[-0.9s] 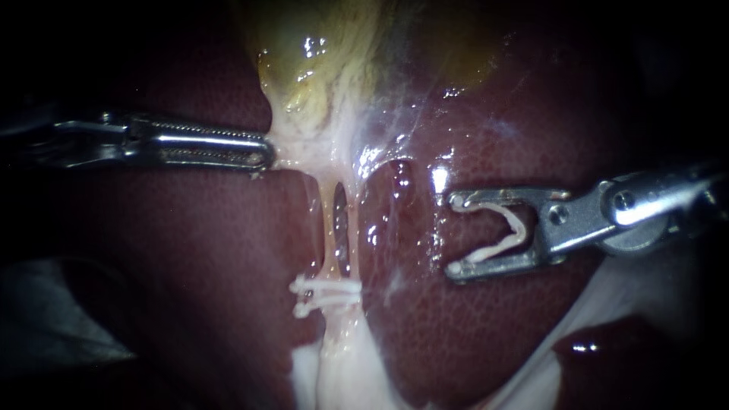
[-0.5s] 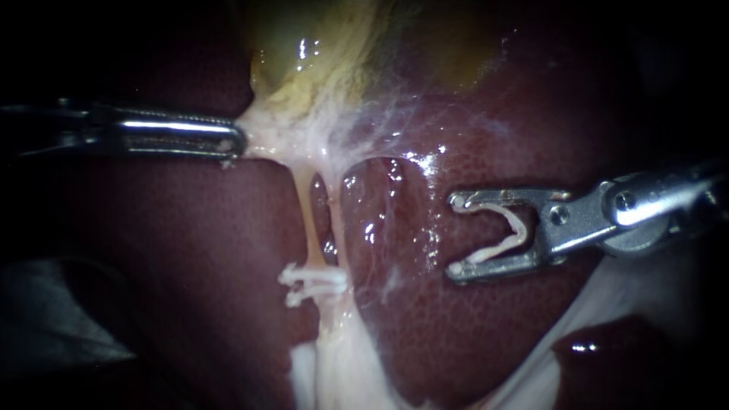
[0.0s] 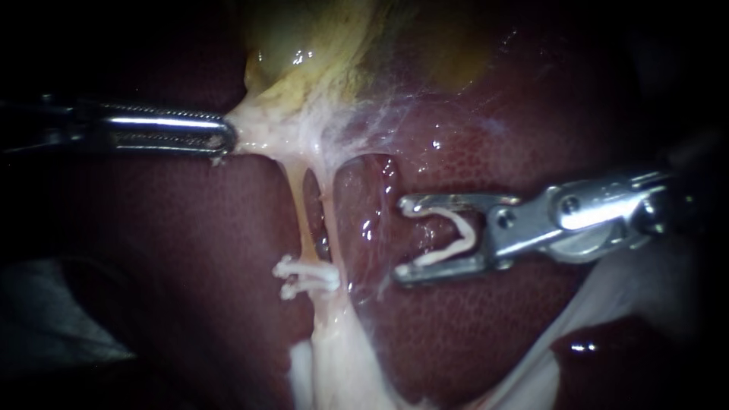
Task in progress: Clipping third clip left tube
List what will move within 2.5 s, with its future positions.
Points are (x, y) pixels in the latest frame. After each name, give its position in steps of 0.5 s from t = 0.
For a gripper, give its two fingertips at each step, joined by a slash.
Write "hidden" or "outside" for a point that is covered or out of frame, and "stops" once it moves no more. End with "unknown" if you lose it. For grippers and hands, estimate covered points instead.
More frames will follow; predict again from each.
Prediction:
white surgical clip: (444, 237) (354, 230) (333, 232) (310, 231) (311, 221) (311, 206)
right gripper: (400, 205)/(395, 277) (319, 200)/(306, 264) (299, 205)/(287, 262) (270, 206)/(267, 260) (266, 201)/(263, 248) (269, 204)/(269, 215)

